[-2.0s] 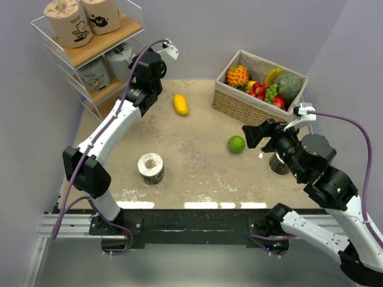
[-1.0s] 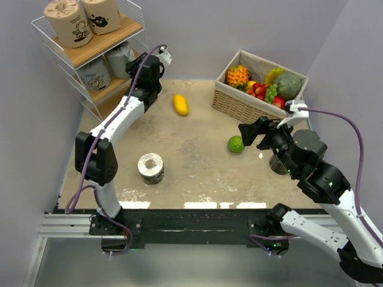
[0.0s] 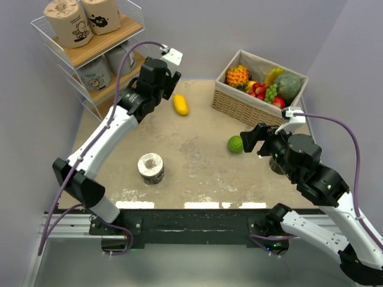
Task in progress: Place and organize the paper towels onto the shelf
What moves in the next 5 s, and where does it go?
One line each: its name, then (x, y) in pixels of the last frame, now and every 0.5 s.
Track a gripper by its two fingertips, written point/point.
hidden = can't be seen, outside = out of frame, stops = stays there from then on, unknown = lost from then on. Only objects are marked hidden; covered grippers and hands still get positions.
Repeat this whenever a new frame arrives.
black wrapped paper roll: (151, 169) (151, 169) (151, 169) (151, 169) hidden hidden (133, 108) (128, 104) (122, 106) (117, 107) (113, 106)
robot's left gripper: (149, 76)/(166, 85) (139, 136)/(154, 140) (148, 152)/(164, 157) (152, 164)/(165, 168) (154, 168)/(163, 171) (155, 147)/(162, 150) (143, 113)/(149, 116) (135, 106)/(140, 109) (130, 107)/(135, 111) (120, 102)/(128, 108) (132, 95)/(142, 101)
robot's right gripper: (241, 132)/(263, 131) (237, 139)/(258, 138) (236, 142)/(257, 140) (236, 141)/(256, 140) (237, 141)/(257, 139) (236, 139)/(257, 138) (237, 137)/(257, 135) (247, 137)/(267, 136) (252, 138)/(272, 137) (258, 138)/(278, 137) (248, 135)/(268, 134)

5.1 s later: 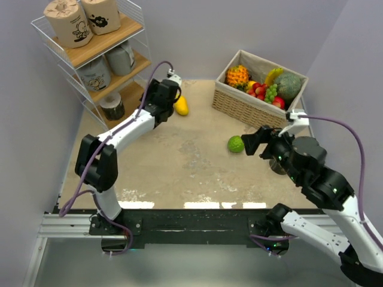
black wrapped paper roll: (283, 161) hidden (283, 161) (283, 161) (284, 159) (284, 152) (236, 124) (211, 123) (209, 124) (207, 128) (203, 129)
robot's left gripper: (143, 94)/(154, 100) (147, 114)/(166, 121) (153, 127)/(172, 136) (154, 127)/(174, 137) (153, 127)/(173, 137) (150, 126)/(171, 135) (160, 131)/(178, 140) (183, 125)/(193, 136) (193, 124)/(198, 135) (198, 129)/(200, 135) (196, 133)/(198, 137)
robot's right gripper: (242, 135)/(263, 134) (235, 136)/(258, 137) (263, 132)/(284, 138) (273, 144)/(289, 152) (276, 149)/(284, 153) (279, 142)/(287, 146) (231, 116)/(236, 119) (218, 120)/(218, 120) (219, 123)/(217, 122) (217, 126)/(215, 126) (217, 128)/(217, 128)

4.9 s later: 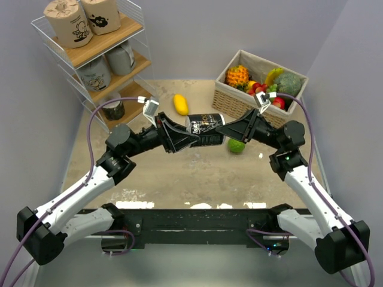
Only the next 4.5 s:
black wrapped paper roll: (205, 130) (185, 124) (158, 114) (147, 98) (142, 92) (139, 92) (135, 92) (132, 91) stops
robot's left gripper: (197, 133)/(199, 137) (179, 128)/(184, 131) (160, 119)/(167, 122) (151, 99)/(157, 103) (150, 95)/(154, 99) (144, 93)/(149, 98) (139, 90)/(148, 98) (145, 82)/(156, 89) (148, 83)/(171, 94) (150, 114)/(170, 124)
robot's right gripper: (217, 129)/(216, 128) (232, 118)/(241, 121) (242, 122)/(256, 124) (248, 127)/(263, 126) (259, 124)/(276, 122) (262, 121)/(279, 120) (265, 121)/(283, 120) (261, 124)/(280, 123) (248, 128)/(269, 131) (253, 123)/(274, 126)

